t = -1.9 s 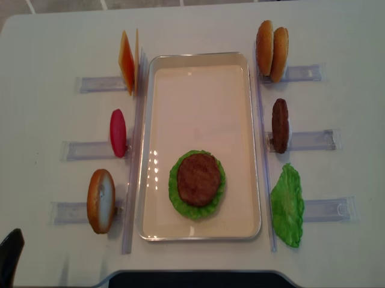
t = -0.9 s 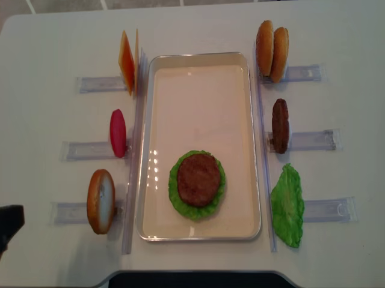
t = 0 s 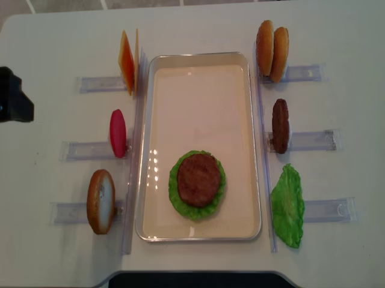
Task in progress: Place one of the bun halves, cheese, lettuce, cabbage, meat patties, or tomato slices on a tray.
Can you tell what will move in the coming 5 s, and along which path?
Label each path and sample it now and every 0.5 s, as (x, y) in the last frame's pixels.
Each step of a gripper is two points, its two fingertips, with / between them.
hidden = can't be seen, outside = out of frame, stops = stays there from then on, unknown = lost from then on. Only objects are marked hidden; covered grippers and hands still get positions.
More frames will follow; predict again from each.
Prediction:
black robot gripper: (32, 120)/(0, 126) (31, 61)/(0, 67) (45, 48)/(12, 54) (60, 21)/(30, 28) (72, 11)/(45, 17) (76, 9)/(50, 14) (101, 15)/(75, 19) (140, 24)/(114, 26) (155, 40)/(129, 43) (157, 51)/(133, 53) (156, 53)/(135, 55)

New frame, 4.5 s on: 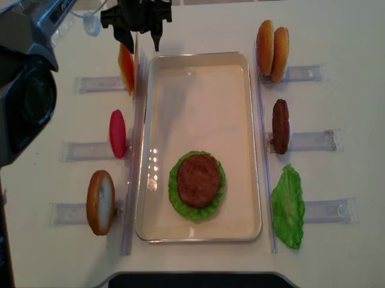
orange cheese slice: (137, 61) (137, 62) (138, 63) (138, 63) (139, 64) (139, 65) (140, 66) (140, 66) (139, 64) (139, 52) (146, 33)
black robot gripper: (157, 51)/(133, 53) (156, 53)/(135, 55) (156, 54)/(136, 57) (156, 55)/(138, 58) (156, 57)/(139, 58) (154, 59)/(142, 60) (152, 62)/(144, 63) (150, 62)/(145, 62) (148, 58)/(143, 58) (143, 44)/(139, 44) (145, 26)/(142, 26)

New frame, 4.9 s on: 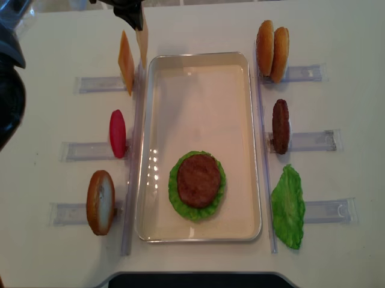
orange cheese slice: (142, 37) (159, 22) (176, 35) (194, 49) (187, 100) (190, 141) (206, 154) (204, 161) (201, 166) (198, 169) (197, 170)
black robot gripper: (142, 30)/(138, 30) (156, 13)/(152, 14) (172, 26)/(167, 29) (188, 40)/(183, 44) (180, 94)/(175, 98) (184, 138)/(179, 141) (200, 152)/(195, 155) (197, 158)/(193, 160) (192, 162)/(188, 164) (188, 164)/(184, 167) (186, 165)/(182, 168)

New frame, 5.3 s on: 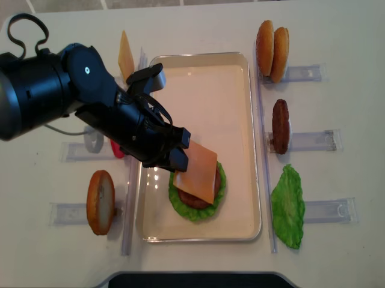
black robot gripper: (186, 166)/(181, 169) (190, 171)/(169, 176) (183, 178)/(154, 180) (150, 176)/(119, 167) (143, 153)/(112, 145) (102, 121)/(68, 120) (66, 115)/(31, 120) (47, 127)/(9, 134) (25, 176)/(1, 183) (14, 229)/(0, 235) (16, 232)/(0, 236)

